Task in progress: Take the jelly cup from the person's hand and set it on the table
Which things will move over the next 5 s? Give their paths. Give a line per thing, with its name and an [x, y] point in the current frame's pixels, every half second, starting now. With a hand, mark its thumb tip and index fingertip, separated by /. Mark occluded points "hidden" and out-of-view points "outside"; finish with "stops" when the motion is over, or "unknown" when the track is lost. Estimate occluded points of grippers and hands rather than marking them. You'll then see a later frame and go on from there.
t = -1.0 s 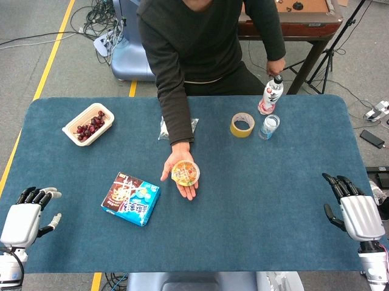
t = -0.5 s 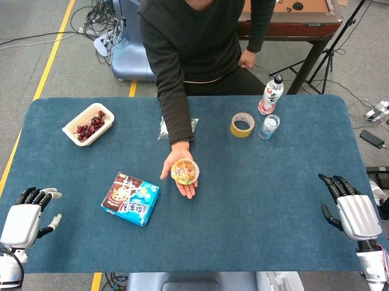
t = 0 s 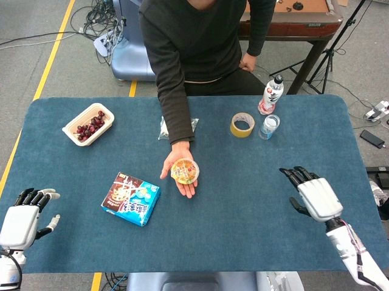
orange jelly cup: [185, 171] [185, 170] [187, 170] [186, 170] [185, 170] [195, 165] [229, 165] [245, 172] stops
left robot hand: [58, 216]/[59, 196] [57, 217]/[57, 198] [53, 218]/[53, 199] [49, 219]/[50, 199] [47, 220]/[47, 200] [47, 220]/[47, 200] [51, 219]/[51, 199] [55, 220]/[56, 201] [55, 221]/[55, 201] [55, 220]/[55, 201] [53, 218]/[53, 198]
right robot hand: [291, 198]/[280, 169] [239, 198]/[219, 161] [208, 193]/[186, 159] [195, 188]/[174, 156] [190, 184]/[173, 160] [198, 179]/[182, 155] [232, 180]/[216, 155] [246, 186]/[234, 162] [245, 188]/[234, 164] [248, 185]/[235, 157] [277, 178]/[267, 148]

